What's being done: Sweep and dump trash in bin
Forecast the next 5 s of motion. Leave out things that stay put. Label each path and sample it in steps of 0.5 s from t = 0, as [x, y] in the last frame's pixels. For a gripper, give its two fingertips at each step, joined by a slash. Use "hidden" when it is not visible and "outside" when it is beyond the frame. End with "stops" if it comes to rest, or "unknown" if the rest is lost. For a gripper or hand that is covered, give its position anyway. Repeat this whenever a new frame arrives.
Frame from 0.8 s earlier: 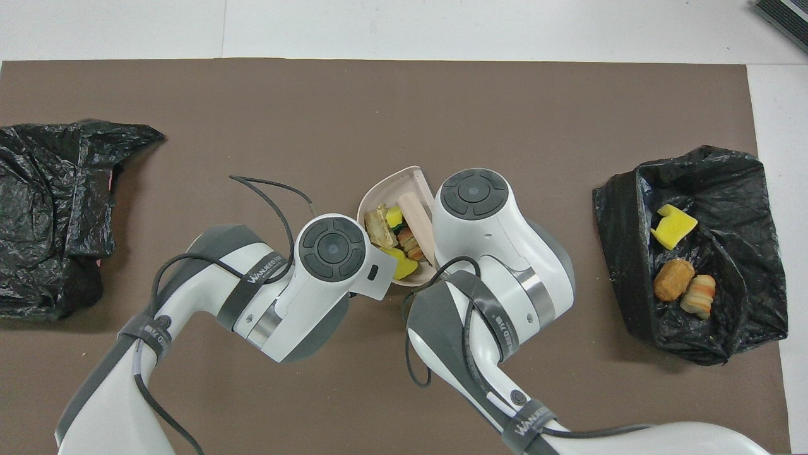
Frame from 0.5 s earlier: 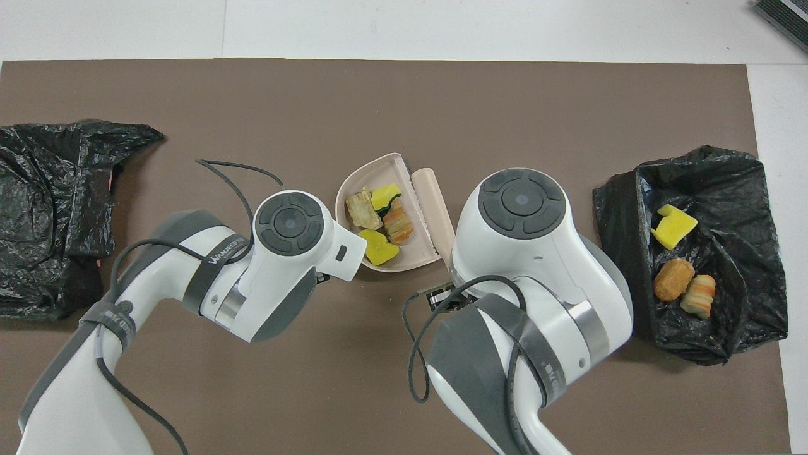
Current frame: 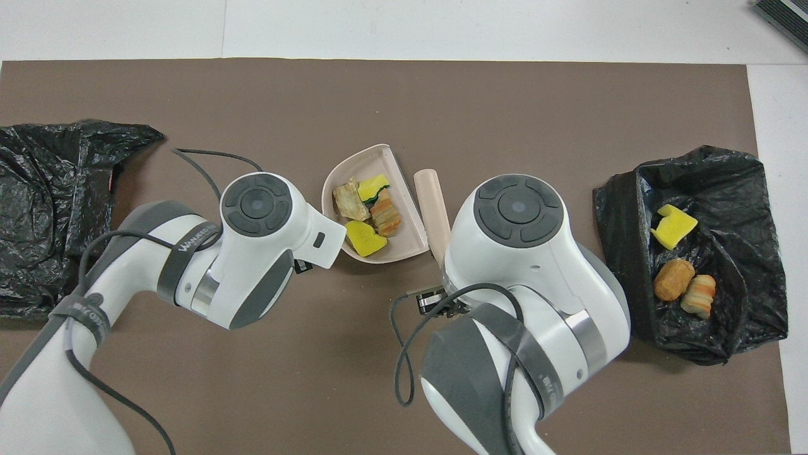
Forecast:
beige dustpan: [362, 210] [210, 174] [126, 188] [57, 205] [10, 216] hidden hidden [21, 210] [99, 201] [189, 191] [261, 179]
beige hand brush: [444, 255] [382, 340] [360, 362] [359, 372] stops
orange striped pastry: [385, 215] [236, 181] [156, 196] [86, 213] [24, 213] [6, 187] [20, 188] [20, 188] hidden hidden hidden
pale bread piece: [350, 201] [199, 159] [122, 173] [53, 188] [10, 206] [34, 225] [37, 225] [37, 225] hidden hidden hidden
narrow yellow-green sponge piece: [372, 188] [226, 150] [149, 163] [80, 180] [32, 192] [44, 199] [53, 205] [53, 205] hidden hidden hidden
wide yellow-green sponge piece: [365, 239] [204, 206] [122, 220] [51, 236] [3, 249] hidden hidden [13, 258] [13, 258] [13, 258] hidden
robot's left gripper: [236, 214]/[231, 198] [112, 195]/[110, 177] outside outside outside outside outside outside outside [148, 263]/[128, 254] [273, 256]/[253, 252]
robot's right gripper: [434, 340]/[419, 341] [393, 402]/[378, 403] [363, 424]/[348, 425] [371, 428]/[358, 429] [371, 425]/[357, 426] [371, 421]/[351, 422] [386, 373]/[342, 369] [472, 258]/[422, 238] [606, 198]/[544, 183] [676, 203]/[607, 185] [737, 210]/[666, 185]

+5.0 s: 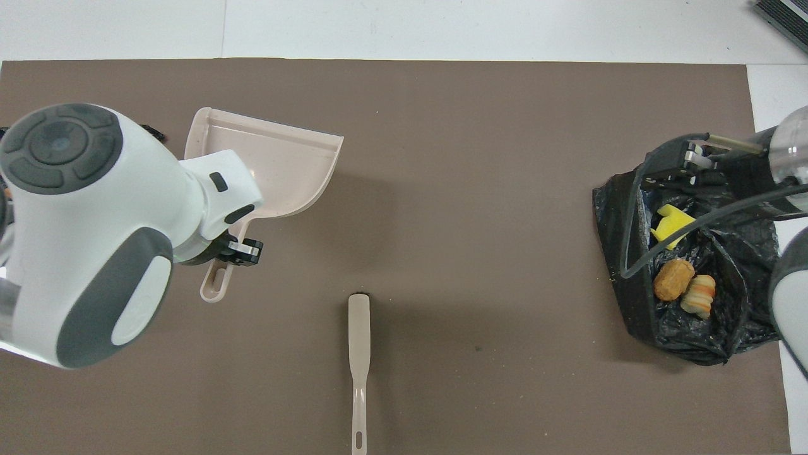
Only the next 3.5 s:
beige dustpan: [261, 179] [357, 186] [367, 195] stops
robot's left gripper: [273, 256]/[253, 252] [361, 242]/[344, 240] [373, 243]/[351, 243] [345, 213]/[292, 216] [225, 182]/[166, 184] [131, 180]/[68, 179] [82, 187]/[16, 184] [107, 213]/[40, 206]
robot's right gripper: [737, 210]/[666, 185] [767, 206]/[694, 184] [770, 223]/[696, 203] [777, 218]/[699, 206] stops

